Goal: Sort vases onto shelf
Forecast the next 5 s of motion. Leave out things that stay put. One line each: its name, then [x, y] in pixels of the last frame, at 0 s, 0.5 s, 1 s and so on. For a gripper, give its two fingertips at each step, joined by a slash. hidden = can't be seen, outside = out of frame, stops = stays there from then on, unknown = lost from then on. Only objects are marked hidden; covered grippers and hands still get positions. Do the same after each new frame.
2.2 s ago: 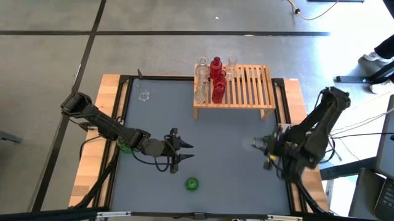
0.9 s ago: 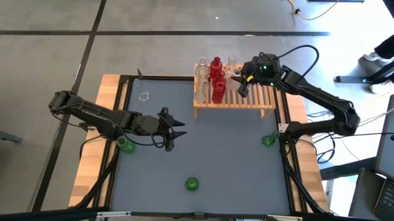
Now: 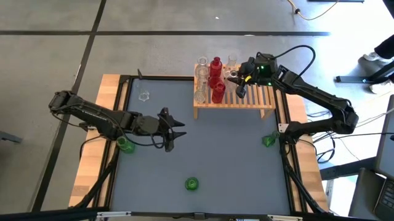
clear faceted glass vase: [143, 93] [143, 93] [143, 93] [143, 93] hidden hidden hidden hidden hidden hidden [177, 132]
robot's left gripper: [185, 126]/[186, 133] [185, 126]/[186, 133] [185, 126]/[186, 132] [180, 116]/[182, 123] [153, 87]/[162, 94] [136, 86]/[147, 89] [134, 89]/[145, 92] [138, 89]/[148, 92] [143, 90]/[148, 92] [155, 98]/[159, 101] [173, 120]/[175, 125]
robot's right gripper: [229, 78]/[230, 75] [229, 79]/[231, 74] [235, 75]/[239, 67] [239, 102]/[241, 93] [232, 130]/[232, 120] [232, 131]/[232, 122] [232, 131]/[232, 122] [232, 131]/[232, 122] [232, 131]/[232, 122] [231, 131]/[231, 122] [233, 149]/[231, 139]

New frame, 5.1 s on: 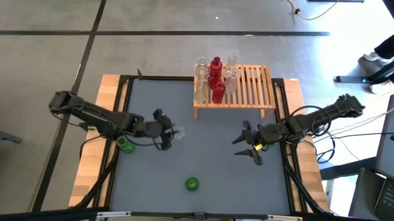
clear faceted glass vase: [177, 132] [201, 151] [215, 162] [217, 165] [218, 166] [219, 167] [220, 167] [220, 166] [221, 163] [223, 152] [228, 128]
robot's left gripper: [176, 125]/[178, 130] [204, 146]/[205, 152] [221, 160]/[221, 166] [221, 157]/[222, 167] [220, 158]/[221, 170] [217, 154]/[218, 166] [202, 152]/[205, 164] [196, 154]/[199, 165] stops
robot's right gripper: [234, 153]/[232, 143] [240, 162]/[239, 152] [241, 164]/[240, 154] [240, 162]/[239, 153] [238, 165]/[237, 152] [236, 167]/[236, 150] [230, 168]/[231, 152] [220, 171]/[221, 156] [218, 166]/[218, 161] [226, 150]/[227, 146] [237, 112]/[238, 108]

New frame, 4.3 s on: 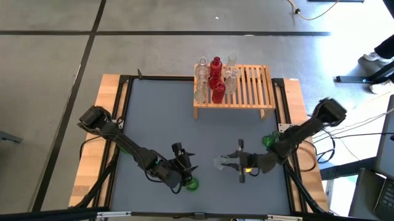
clear faceted glass vase: [222, 162] [226, 138] [231, 113] [232, 98] [230, 96] stops
robot's right gripper: [220, 162]/[221, 159] [235, 125]/[236, 122] [235, 99]/[236, 95] [230, 92]/[232, 89] [228, 91]/[230, 88] [226, 93]/[231, 87] [234, 92]/[239, 85] [255, 122]/[258, 115] [268, 138]/[273, 132] stops

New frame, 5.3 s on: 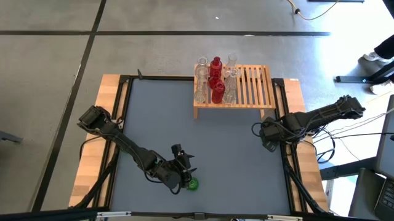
green faceted glass vase: hidden hidden [260, 121] [258, 98] [252, 78] [246, 70] stops
robot's left gripper: [194, 157]/[197, 168] [195, 157]/[197, 168] [195, 157]/[197, 168] [195, 157]/[198, 168] [196, 159]/[197, 171] [195, 156]/[196, 168] [195, 154]/[197, 165] [195, 154]/[197, 166] [195, 154]/[197, 165] [195, 154]/[196, 165] [188, 167]/[189, 179]
robot's right gripper: [271, 139]/[275, 134] [267, 135]/[270, 131] [266, 118]/[269, 113] [267, 92]/[271, 87] [258, 77]/[262, 72] [250, 67]/[253, 63] [247, 68]/[251, 64] [246, 69]/[251, 62] [252, 65]/[258, 59] [244, 85]/[248, 77] [235, 132]/[236, 121]

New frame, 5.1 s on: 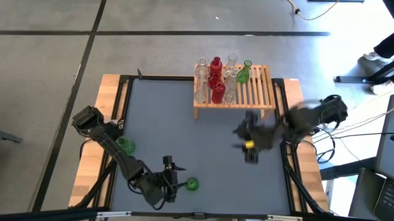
green round glass vase: [192, 184] [192, 184] [192, 184] [192, 184] [192, 184] [192, 184] [192, 184] [192, 184] [197, 179] [213, 159] [234, 132]
robot's left gripper: [187, 170]/[188, 182] [183, 182]/[184, 194] [182, 184]/[183, 196] [182, 184]/[183, 195] [173, 180]/[174, 191] [176, 178]/[178, 188] [182, 179]/[183, 190] [183, 179]/[184, 189] [183, 183]/[183, 193] [183, 179]/[182, 190] [184, 176]/[183, 188]
robot's right gripper: [232, 144]/[233, 132] [222, 185]/[220, 173] [215, 201]/[212, 190] [205, 196]/[205, 186] [200, 192]/[201, 176] [196, 191]/[196, 174] [191, 191]/[191, 176] [190, 185]/[190, 179] [192, 181]/[192, 178] [206, 166]/[206, 163] [232, 138]/[232, 135]

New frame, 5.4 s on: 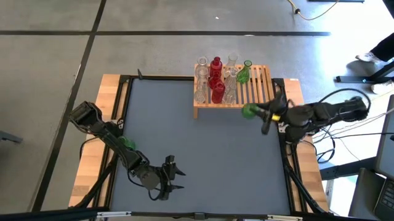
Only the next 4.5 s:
green round glass vase: [251, 110] [248, 96] [245, 87] stops
robot's left gripper: [185, 176]/[184, 187] [186, 174]/[185, 185] [187, 175]/[186, 186] [187, 175]/[186, 186] [186, 175]/[185, 186] [173, 153]/[175, 163] [140, 140]/[147, 147] [122, 147]/[130, 154] [124, 143]/[131, 150] [128, 146]/[130, 149]
robot's right gripper: [250, 109]/[252, 106] [249, 90]/[251, 87] [244, 81]/[245, 79] [240, 82]/[243, 79] [245, 81]/[250, 75] [246, 101]/[248, 93] [242, 126]/[241, 117] [239, 134]/[237, 125] [236, 135]/[235, 126] [234, 135]/[233, 126]

